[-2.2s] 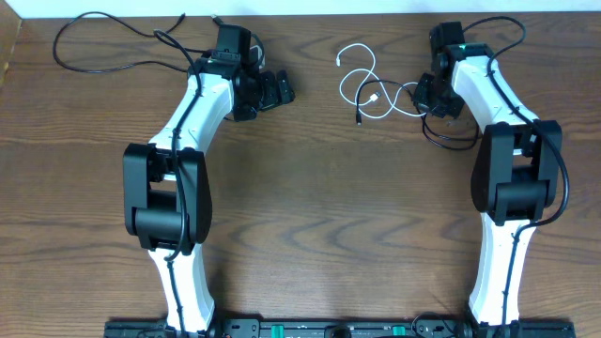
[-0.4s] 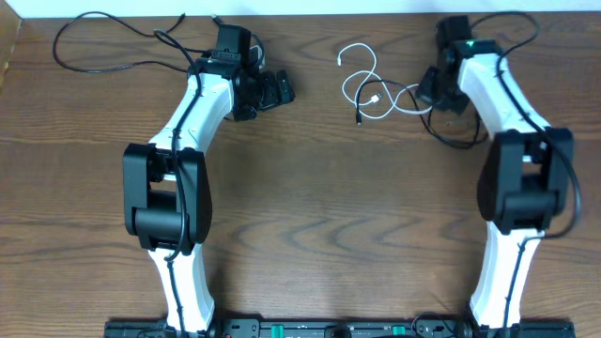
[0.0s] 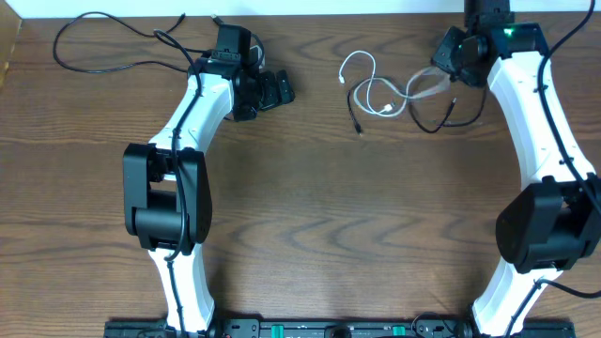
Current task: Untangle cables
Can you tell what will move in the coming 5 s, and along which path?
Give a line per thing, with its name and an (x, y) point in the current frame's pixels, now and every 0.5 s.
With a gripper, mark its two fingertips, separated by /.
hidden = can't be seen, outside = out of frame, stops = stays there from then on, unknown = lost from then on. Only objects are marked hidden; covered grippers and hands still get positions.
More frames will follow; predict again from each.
white cable: (388, 88) (387, 88) (387, 88) (387, 88) (387, 88) (389, 87) (408, 84) (416, 94) stops
robot's right gripper: (448, 62)/(448, 62) (439, 60)/(449, 65) (446, 97)/(466, 108) (436, 96)/(452, 108) (428, 100)/(442, 113) (435, 104)/(435, 104) (470, 2)/(470, 2) outside/(485, 1) (497, 77)/(525, 101) (474, 90)/(488, 104) (471, 88)/(483, 101)

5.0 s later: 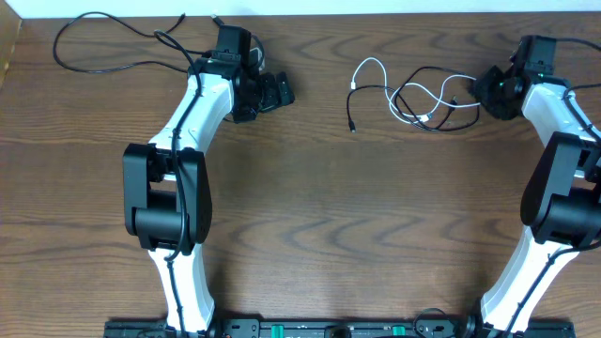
white cable: (416, 94) (416, 93) (417, 90) (434, 74) (452, 57) (454, 47) (435, 49) (415, 64) (384, 74) (381, 80) (374, 84)
short black cable: (422, 100) (422, 100) (422, 100) (429, 100) (436, 100) (438, 104) (431, 111) (422, 119) (396, 132) (391, 137) (391, 139)
robot's left gripper: (258, 111)/(293, 97) (258, 111)/(293, 97) (258, 111)/(293, 97) (258, 111)/(292, 97) (258, 111)/(293, 97) (258, 111)/(293, 97) (258, 110)/(292, 97) (258, 110)/(292, 96) (258, 111)/(292, 97) (256, 111)/(288, 94) (288, 83)/(303, 55)
robot's right gripper: (471, 88)/(483, 101) (468, 87)/(478, 100) (466, 74)/(466, 74) (450, 22)/(450, 22) outside outside outside (413, 21)/(413, 21) (401, 17)/(401, 17) (410, 37)/(410, 37) (387, 41)/(387, 41)

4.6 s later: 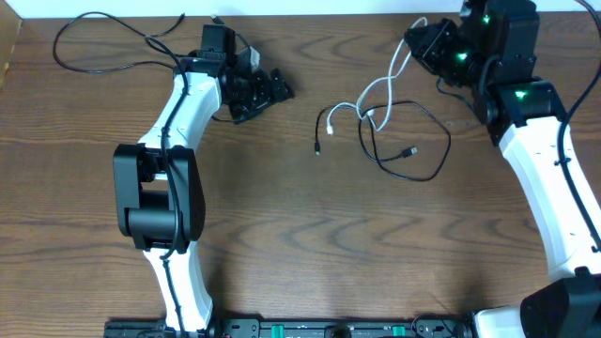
white cable: (381, 82) (373, 84) (359, 96) (350, 96) (348, 95) (348, 94) (344, 96) (339, 98) (336, 85) (326, 59) (297, 52)
short black cable: (391, 137) (392, 140) (392, 140) (390, 140) (389, 141) (389, 141) (386, 142) (382, 143) (378, 140) (358, 129) (310, 110)
robot's left gripper: (262, 111)/(293, 93) (292, 75)/(303, 44) (306, 65)/(306, 25) (332, 51)/(333, 11) (332, 45)/(333, 19) (332, 45)/(333, 19) (332, 43)/(333, 21) (332, 34)/(332, 32) (332, 18)/(332, 16) outside outside
robot's right gripper: (406, 34)/(406, 34) (377, 48)/(377, 48) (350, 71)/(350, 71) (331, 72)/(331, 72) (331, 69)/(331, 69) (330, 66)/(330, 66) (322, 72)/(322, 72) (318, 76)/(326, 69) (343, 71)/(375, 60) (365, 79)/(403, 82) (310, 91)/(343, 94)

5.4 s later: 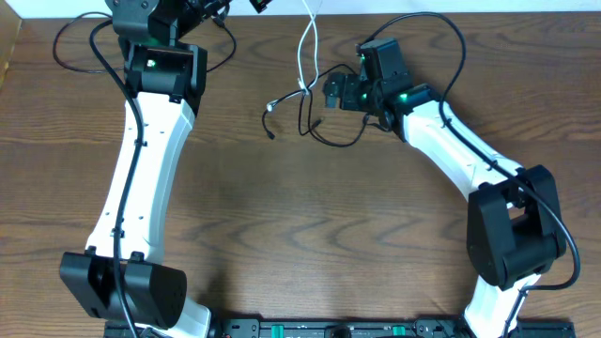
white cable: (303, 54) (305, 54) (308, 51) (290, 42) (227, 53) (214, 43) (200, 34) (115, 101) (42, 111) hidden hidden
short black cable: (321, 110) (324, 111) (345, 105) (397, 95) (410, 102) (415, 107) (420, 111) (420, 111) (420, 111) (420, 111) (403, 107)
robot's left gripper: outside outside outside outside outside outside outside (81, 18)/(80, 16) outside outside outside
robot's right gripper: (326, 86)/(366, 91) (347, 94)/(386, 95) (390, 97)/(390, 97) (473, 112)/(473, 112) (493, 120)/(493, 120) (489, 121)/(490, 121) (457, 108)/(488, 130) (454, 107)/(489, 130) (453, 107)/(487, 130) (446, 106)/(479, 130) (424, 104)/(457, 126)

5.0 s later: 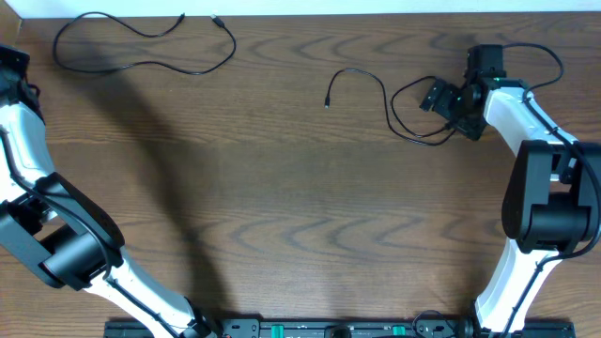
short black cable: (403, 107) (402, 107) (401, 106) (398, 105) (388, 102) (378, 98) (372, 96) stops
robot's left gripper: outside (16, 106)/(31, 75) (11, 139)/(36, 110) outside/(31, 172) (32, 165)/(55, 143) (54, 168)/(70, 152) (53, 185)/(70, 170) (27, 194)/(48, 177) (22, 138)/(41, 119) (114, 84)/(138, 60) (260, 76)/(290, 58)
robot's right gripper: (424, 104)/(457, 126) (422, 104)/(455, 126) (421, 107)/(454, 127) (420, 108)/(455, 128) (417, 107)/(451, 127) (384, 105)/(418, 119) (356, 113)/(390, 123) (321, 118)/(356, 121) (331, 113)/(366, 119) (398, 95)/(431, 111) (427, 94)/(459, 115)

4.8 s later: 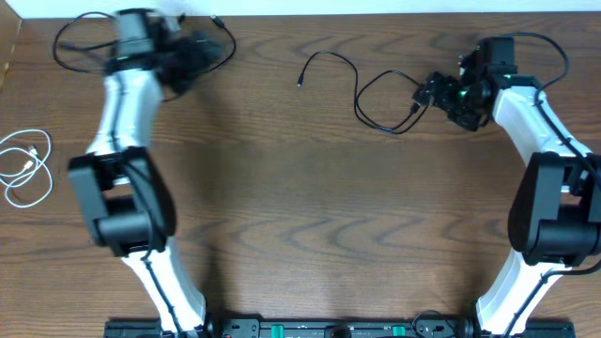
short black cable: (372, 96) (372, 96) (372, 96) (372, 96) (372, 96) (356, 97) (315, 97) (257, 101) (200, 115) (155, 127) (155, 127)
robot's left gripper: (200, 72)/(224, 48) (316, 84)/(354, 75) (334, 99)/(373, 95) (338, 110)/(372, 108) (343, 114)/(372, 116) (335, 115)/(352, 117) (279, 110)/(286, 108) (227, 125)/(229, 125) (161, 140)/(163, 140) (79, 147)/(111, 140) (129, 117)/(158, 100)
robot's right gripper: (416, 95)/(448, 115) (432, 100)/(464, 122) (432, 103)/(465, 125) (432, 104)/(465, 126) (432, 104)/(465, 126) (432, 106)/(465, 128) (432, 107)/(465, 129) (432, 106)/(465, 128) stops

